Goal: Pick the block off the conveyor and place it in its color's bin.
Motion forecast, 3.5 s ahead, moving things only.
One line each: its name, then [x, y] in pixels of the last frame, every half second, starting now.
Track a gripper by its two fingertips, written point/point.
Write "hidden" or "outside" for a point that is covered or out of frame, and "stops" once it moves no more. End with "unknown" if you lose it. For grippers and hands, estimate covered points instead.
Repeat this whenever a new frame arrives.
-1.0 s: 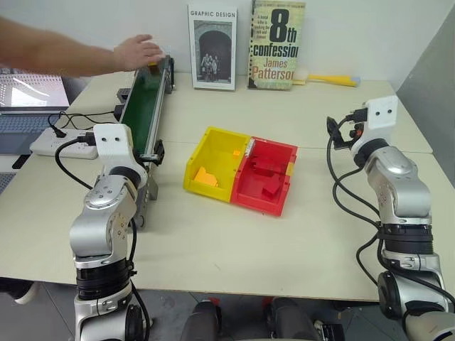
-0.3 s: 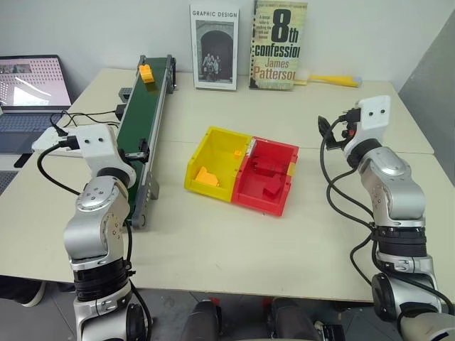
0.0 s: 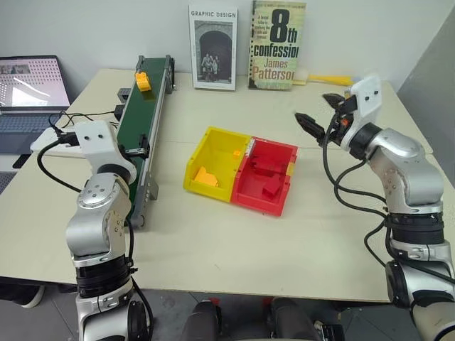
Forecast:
yellow-orange toy block: [143, 82] [140, 95] [134, 112] [127, 132] [120, 151] [141, 117] [211, 142] [216, 163]
left gripper: [108, 136]/[144, 135] [106, 134]/[140, 130] [108, 136]/[141, 133] [111, 142]/[136, 138] [114, 148]/[127, 143] [134, 114]/[149, 111] [210, 133]/[226, 141] [193, 128]/[214, 146]
right gripper: [294, 114]/[322, 95] [249, 147]/[260, 115] [246, 146]/[257, 114] [247, 145]/[259, 113] [248, 144]/[261, 112] [262, 151]/[276, 117] [264, 168]/[281, 133] [280, 160]/[298, 129]

